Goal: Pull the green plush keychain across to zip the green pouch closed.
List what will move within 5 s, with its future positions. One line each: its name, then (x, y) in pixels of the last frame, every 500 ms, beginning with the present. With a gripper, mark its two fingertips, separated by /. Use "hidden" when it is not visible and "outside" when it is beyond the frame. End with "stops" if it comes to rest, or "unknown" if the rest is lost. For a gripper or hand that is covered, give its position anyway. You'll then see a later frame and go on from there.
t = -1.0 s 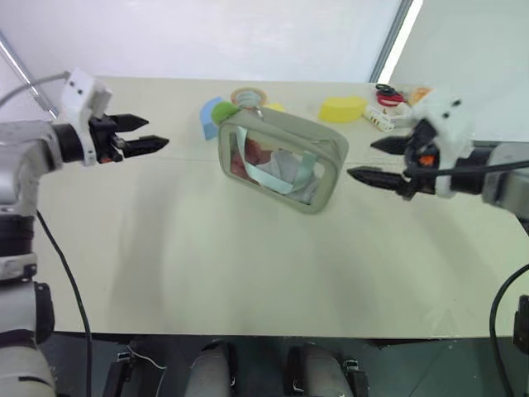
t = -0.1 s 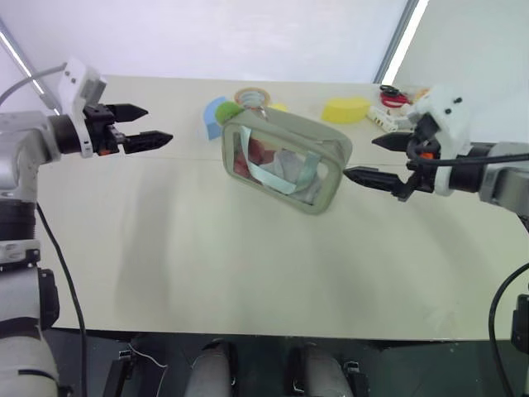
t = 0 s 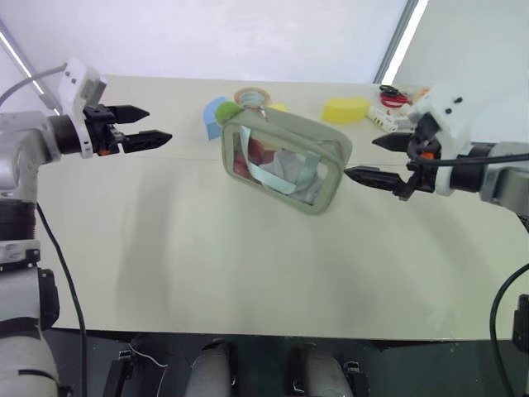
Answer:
green zippered pouch: (286, 160) (279, 158) (276, 158) (269, 167) (262, 175) stops
green plush keychain: (230, 112) (222, 112) (219, 114) (206, 131) (193, 148) (192, 146) (193, 146) (228, 119) (239, 134) (243, 141) (250, 143)
left gripper: (150, 114)/(173, 136) (180, 132)/(198, 159) (196, 141)/(214, 168) (173, 137)/(193, 161) (150, 133)/(172, 155) (166, 135)/(187, 158) (188, 145)/(194, 153) (222, 112)/(228, 117) (199, 126)/(211, 148) (196, 146)/(207, 175) (199, 156)/(207, 168)
right gripper: (371, 141)/(343, 171) (319, 121)/(293, 153) (297, 141)/(283, 158) (294, 144)/(286, 168) (292, 146)/(288, 178) (312, 162)/(306, 187) (308, 169)/(303, 176) (305, 168)/(302, 175) (305, 166)/(302, 174) (303, 165)/(299, 173) (314, 161)/(309, 180)

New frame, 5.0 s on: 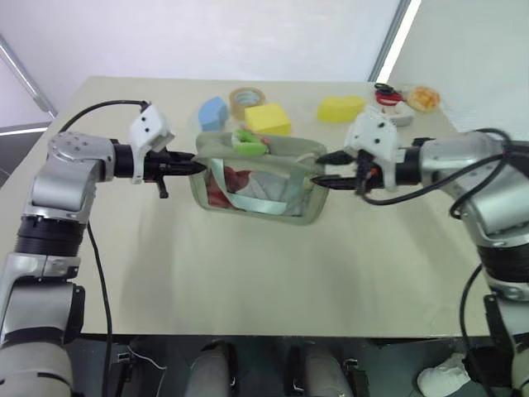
green zippered pouch: (260, 177) (264, 175) (264, 175) (269, 173) (293, 175) (290, 173) (288, 172) (278, 171) (263, 173) (248, 174) (241, 175)
green plush keychain: (250, 143) (252, 141) (254, 144) (344, 105) (372, 159) (369, 155) (360, 141) (349, 141) (334, 155) (320, 170) (308, 181)
left gripper: (199, 156)/(207, 168) (202, 159)/(209, 168) (203, 158)/(210, 168) (205, 161)/(212, 170) (211, 165)/(213, 170) (208, 142)/(217, 160) (226, 162)/(235, 191) (217, 163)/(224, 171) (203, 165)/(210, 173) (188, 166)/(195, 174) (182, 167)/(189, 175)
right gripper: (314, 161)/(309, 180) (256, 127)/(250, 154) (261, 143)/(255, 155) (349, 103)/(344, 108) (365, 156)/(361, 162) (362, 151)/(360, 156) (351, 140)/(349, 145) (341, 137)/(338, 142) (327, 152)/(324, 157) (314, 168)/(311, 172) (302, 180)/(299, 184)

